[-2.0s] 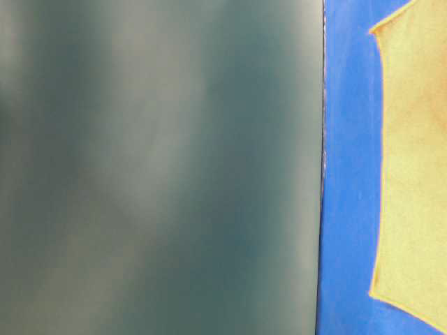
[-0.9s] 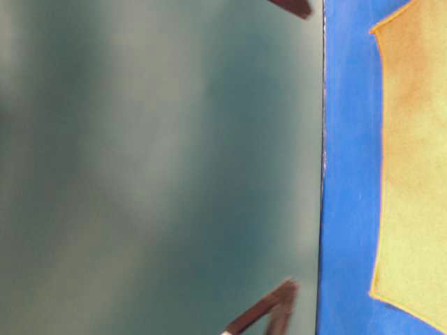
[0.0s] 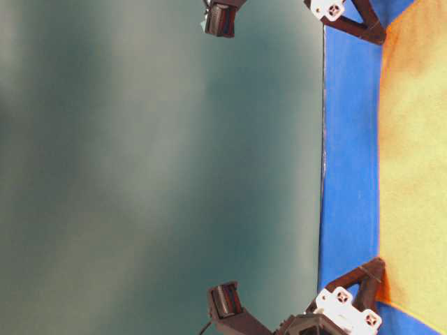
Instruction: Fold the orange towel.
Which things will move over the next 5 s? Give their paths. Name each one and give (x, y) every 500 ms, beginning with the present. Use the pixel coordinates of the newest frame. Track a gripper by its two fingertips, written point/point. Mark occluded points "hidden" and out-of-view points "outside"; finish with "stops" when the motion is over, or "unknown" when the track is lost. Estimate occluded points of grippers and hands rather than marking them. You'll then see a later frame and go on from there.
orange towel: (415, 165) (415, 165) (399, 163) (403, 153) (417, 122) (429, 81) (441, 40) (446, 24) (446, 24) (446, 24) hidden
left gripper: (383, 262)/(379, 258) (385, 263)/(381, 260) (350, 266)/(346, 262) (365, 274)/(360, 268) outside outside outside outside outside (432, 327)/(415, 313) (446, 326)/(446, 314)
right gripper: (386, 38)/(381, 44) (387, 33)/(383, 39) (347, 31)/(343, 38) (350, 16)/(345, 23) outside outside outside outside outside outside outside

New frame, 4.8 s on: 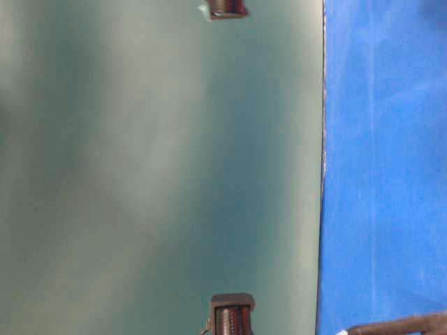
orange towel: hidden (446, 91) (418, 125) (389, 159) (370, 167) (367, 145) (367, 100) (367, 62) (377, 33) (417, 40) (392, 98)
left gripper: (446, 331)/(446, 315) (446, 318)/(446, 311) (401, 319)/(398, 311) (354, 320)/(349, 310) (314, 317)/(308, 305) (321, 254)/(312, 243) (326, 123)/(315, 112) (342, 18)/(329, 7) outside (409, 0)/(395, 0) (446, 127)/(446, 119)
right gripper: outside outside outside outside outside (293, 8)/(288, 16) (285, 74)/(281, 80) (278, 124)/(274, 129) outside (297, 129)/(293, 135) (304, 143)/(299, 150)

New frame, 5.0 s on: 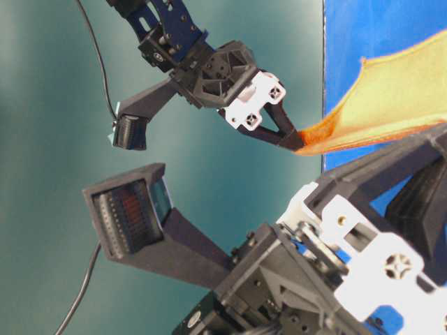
orange towel: (391, 99) (393, 102) (400, 112) (402, 125) (404, 133) (404, 133) (404, 133) (404, 133) (405, 132) (405, 131) (401, 129)
left gripper: (446, 129)/(446, 121) (446, 128)/(446, 120) (446, 167)/(446, 149) (317, 256)/(312, 230) (233, 320)/(225, 301) (222, 329)/(213, 324) (242, 285)/(233, 276) (305, 207)/(298, 202) (369, 189)/(364, 182) (363, 191)/(358, 187) (356, 193)/(351, 189)
right gripper: (304, 144)/(299, 150) (306, 148)/(300, 155) (313, 149)/(308, 155) (253, 67)/(246, 74) (217, 18)/(209, 26) outside outside (317, 65)/(312, 71) (382, 85)/(376, 91) (379, 80)/(375, 85) (372, 72)/(367, 78)

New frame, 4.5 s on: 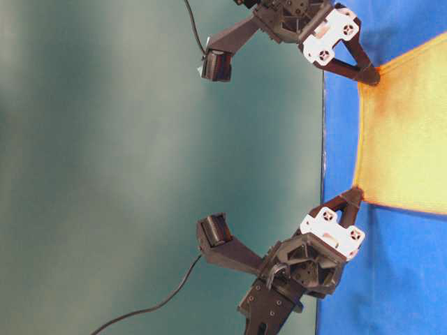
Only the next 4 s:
orange towel: (405, 131) (401, 129) (396, 128) (400, 123) (424, 115) (428, 118) stops
left gripper: (362, 191)/(358, 187) (356, 193)/(351, 189) (350, 195)/(344, 190) (364, 202)/(358, 196) (433, 223)/(428, 214) (446, 234)/(446, 223) (446, 245)/(446, 228) (341, 291)/(337, 276) outside
right gripper: (379, 80)/(375, 85) (372, 72)/(367, 78) (364, 65)/(359, 71) (371, 49)/(366, 56) (426, 14)/(422, 23) (446, 4)/(446, 13) (446, 0)/(446, 10) outside outside

